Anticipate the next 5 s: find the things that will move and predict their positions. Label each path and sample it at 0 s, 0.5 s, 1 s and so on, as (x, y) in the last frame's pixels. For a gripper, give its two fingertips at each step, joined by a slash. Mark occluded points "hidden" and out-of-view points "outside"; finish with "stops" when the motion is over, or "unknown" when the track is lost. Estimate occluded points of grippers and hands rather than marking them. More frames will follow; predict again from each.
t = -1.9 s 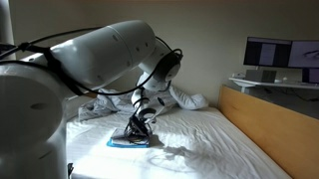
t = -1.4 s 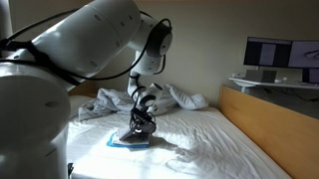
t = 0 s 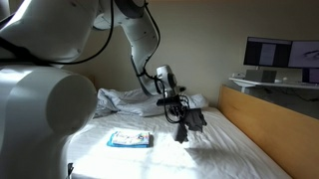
dark grey cloth: (190, 124) (200, 130) (202, 133) (206, 139) (225, 151) (246, 164) (264, 171) hidden hidden (298, 170) (299, 173)
gripper: (182, 121)/(180, 121) (193, 127)/(191, 127) (194, 129)/(192, 129) (198, 135)/(196, 135) (217, 145)/(215, 145) (235, 160)/(233, 160) (258, 172)/(256, 172) outside outside (292, 177)/outside outside

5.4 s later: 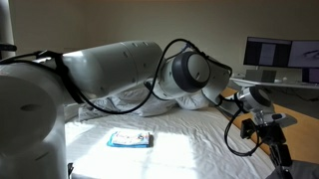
gripper: outside outside outside outside (310, 177)/outside (268, 164)/(257, 164) (234, 149)/(222, 147) (214, 141)/(202, 137) (205, 138)/(192, 133) (196, 133)/(183, 131) (195, 133)/(182, 130)

